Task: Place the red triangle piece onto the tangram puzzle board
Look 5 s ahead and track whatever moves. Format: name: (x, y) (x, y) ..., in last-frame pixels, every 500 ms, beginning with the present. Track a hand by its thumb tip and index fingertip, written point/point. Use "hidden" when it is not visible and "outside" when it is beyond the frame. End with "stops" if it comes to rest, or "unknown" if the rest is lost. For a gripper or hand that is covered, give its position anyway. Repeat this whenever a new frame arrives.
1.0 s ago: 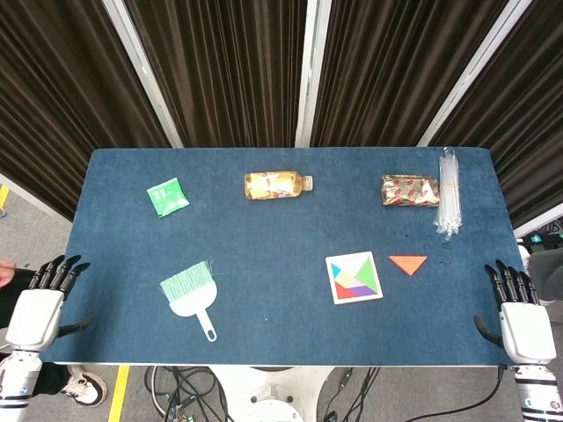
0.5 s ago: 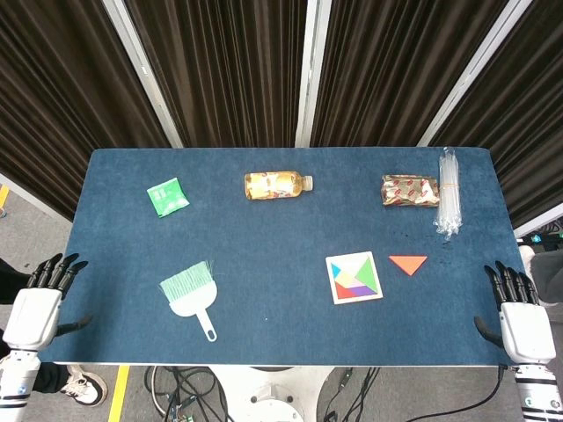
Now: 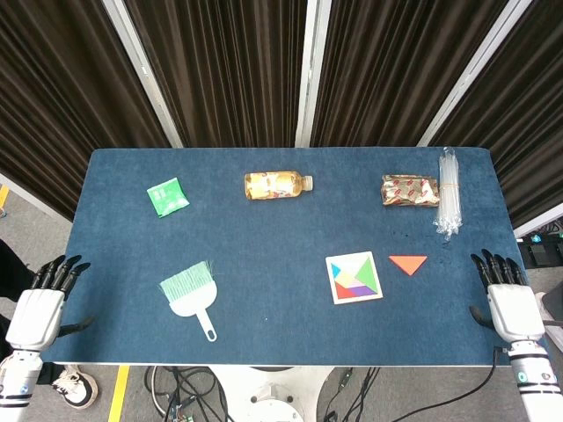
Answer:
red triangle piece: (408, 264) (408, 264) (408, 264) (408, 263) (401, 261) (386, 257) (358, 262) (351, 265) stops
left robot hand: (94, 318)/(91, 264) (90, 318)/(86, 263) (86, 319)/(83, 264) (87, 319)/(83, 264) (88, 318)/(83, 264) (87, 319)/(81, 264) (84, 318)/(78, 264) (84, 318)/(77, 265) stops
right robot hand: (471, 307)/(472, 255) (433, 288)/(423, 239) (414, 281)/(403, 246) (409, 279)/(401, 250) (405, 276)/(397, 249) (392, 272)/(382, 244) (365, 275)/(354, 250) (355, 279)/(345, 254) stops

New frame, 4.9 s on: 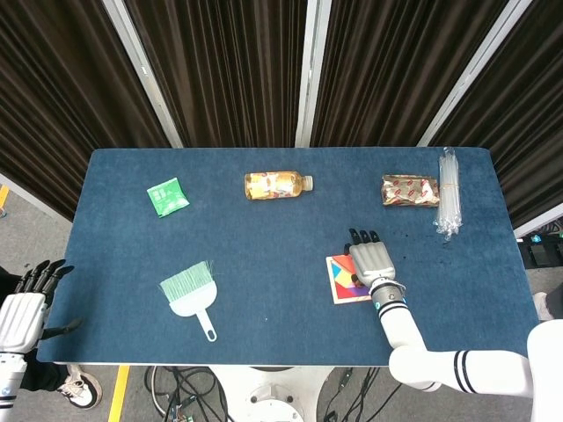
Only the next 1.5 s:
right robot hand: (354, 277)/(346, 251) (352, 278)/(344, 252) (354, 277)/(347, 252) (356, 280)/(345, 238)

